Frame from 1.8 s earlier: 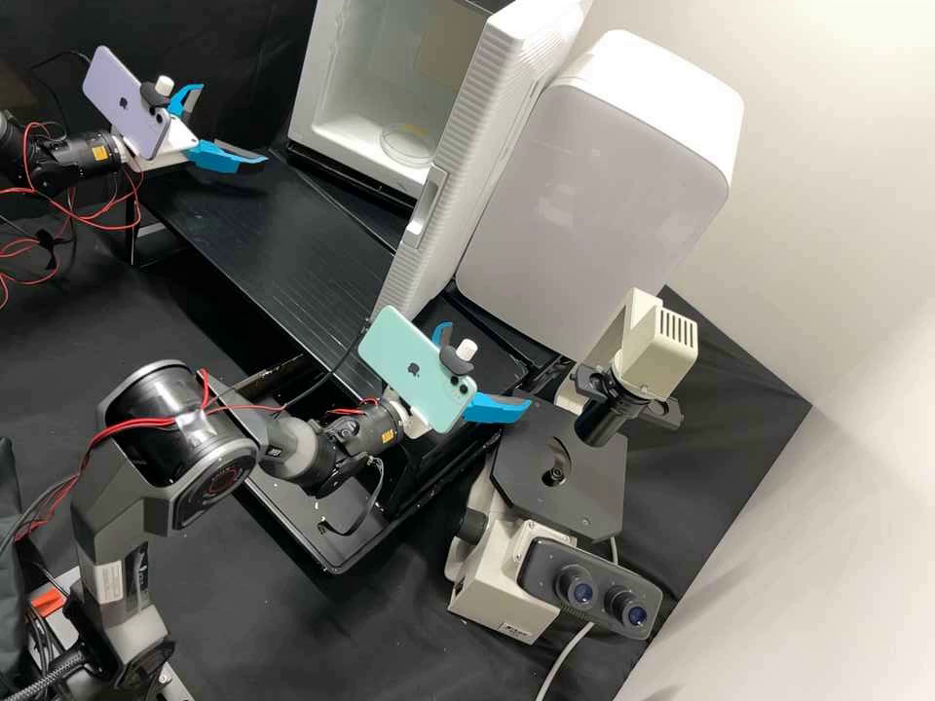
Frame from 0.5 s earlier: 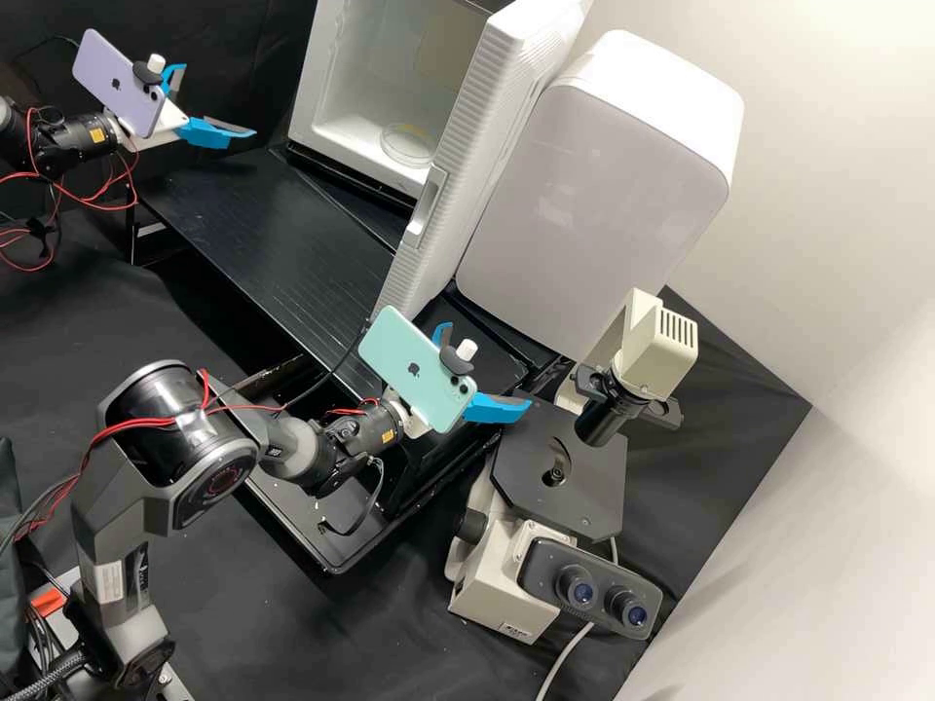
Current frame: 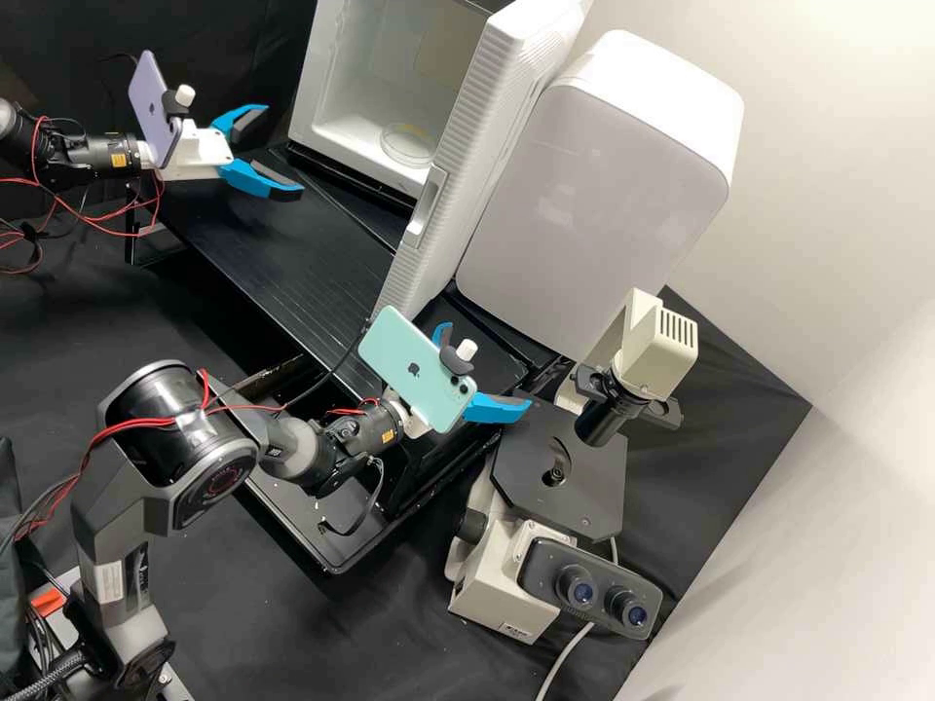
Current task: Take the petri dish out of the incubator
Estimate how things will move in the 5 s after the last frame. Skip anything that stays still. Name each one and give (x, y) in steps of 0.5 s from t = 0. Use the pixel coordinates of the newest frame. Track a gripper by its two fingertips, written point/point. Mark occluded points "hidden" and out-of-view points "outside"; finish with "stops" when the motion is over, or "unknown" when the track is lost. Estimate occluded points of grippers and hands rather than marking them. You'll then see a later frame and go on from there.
left gripper: (302, 188)/(267, 107) (332, 199)/(304, 115) (354, 195)/(322, 116) (377, 191)/(340, 117) (394, 175)/(351, 107) (410, 156)/(361, 95) (419, 153)/(368, 94) (423, 160)/(372, 100) (425, 160)/(373, 102) (425, 156)/(372, 99) (430, 162)/(378, 102)

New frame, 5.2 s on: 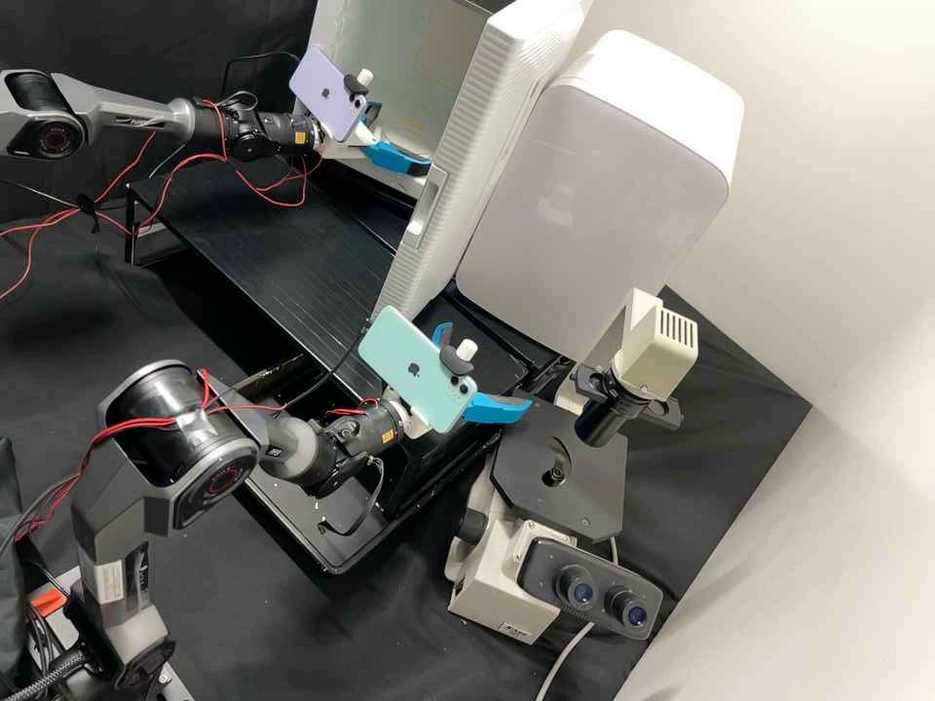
left gripper: (432, 165)/(381, 104) (435, 169)/(387, 109) (435, 169)/(387, 111) (434, 169)/(386, 111) (436, 169)/(388, 109) (436, 169)/(389, 108) (436, 168)/(393, 111) (435, 167)/(398, 115) (434, 165)/(402, 119) (433, 165)/(402, 120) (421, 161)/(387, 119)

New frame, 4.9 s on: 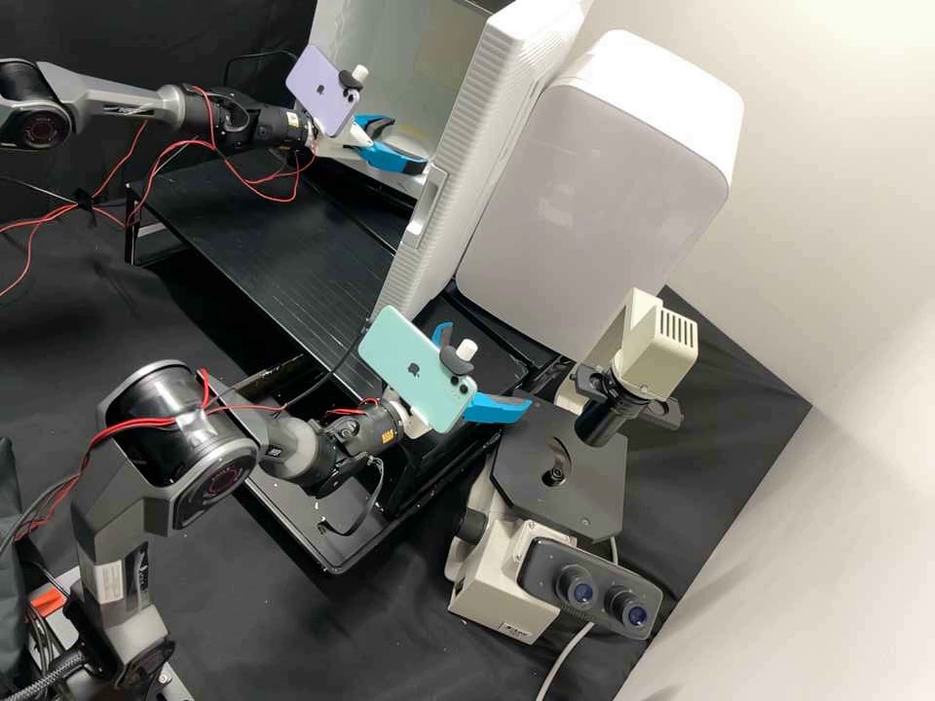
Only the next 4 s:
clear petri dish: (403, 149) (370, 137) (351, 142) (320, 161) (301, 166) (287, 203) (282, 226) (282, 241) (282, 253)
left gripper: (428, 164)/(394, 121) (394, 150)/(359, 109) (373, 159)/(342, 115) (342, 178)/(311, 134) (320, 184)/(292, 136) (304, 221)/(283, 171) (297, 244)/(280, 192) (296, 258)/(283, 203) (295, 270)/(285, 212)

